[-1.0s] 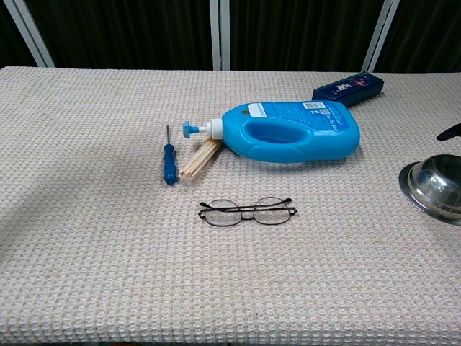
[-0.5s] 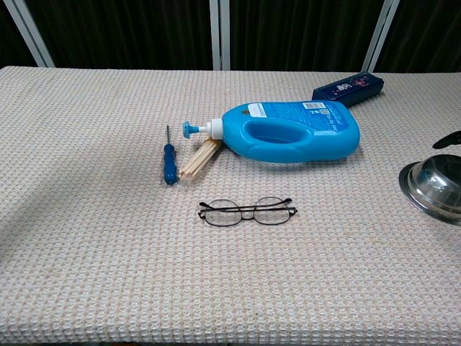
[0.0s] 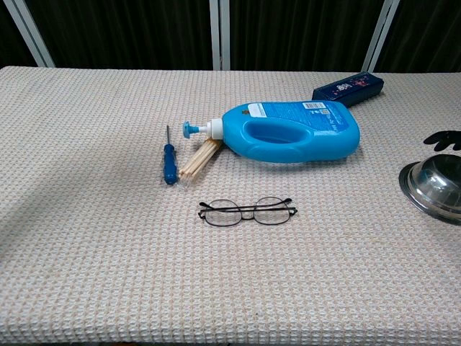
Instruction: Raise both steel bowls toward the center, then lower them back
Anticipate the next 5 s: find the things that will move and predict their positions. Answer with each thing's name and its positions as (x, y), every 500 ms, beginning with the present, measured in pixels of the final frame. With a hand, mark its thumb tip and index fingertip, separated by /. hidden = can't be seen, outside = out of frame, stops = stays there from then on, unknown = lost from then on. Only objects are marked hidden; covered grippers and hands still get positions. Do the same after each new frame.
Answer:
steel bowl: (439, 187) (444, 179) (423, 75) (310, 12) (228, 2) (218, 2) (232, 5) (352, 48) (447, 150) (444, 188) (443, 196)
steel bowl: hidden hidden hidden (86, 2) (158, 2) (183, 3) hidden (38, 33) (29, 144) (88, 162) (98, 168)
left hand: outside outside outside outside outside outside outside outside (2, 107)/(34, 102) (5, 101)/(45, 75) outside
right hand: (455, 149)/(424, 142) (460, 164)/(440, 144) outside (334, 3)/(313, 31) (255, 2)/(232, 18) (242, 2)/(219, 17) (256, 2)/(233, 17) (372, 27)/(363, 48) (460, 123)/(459, 103) outside outside

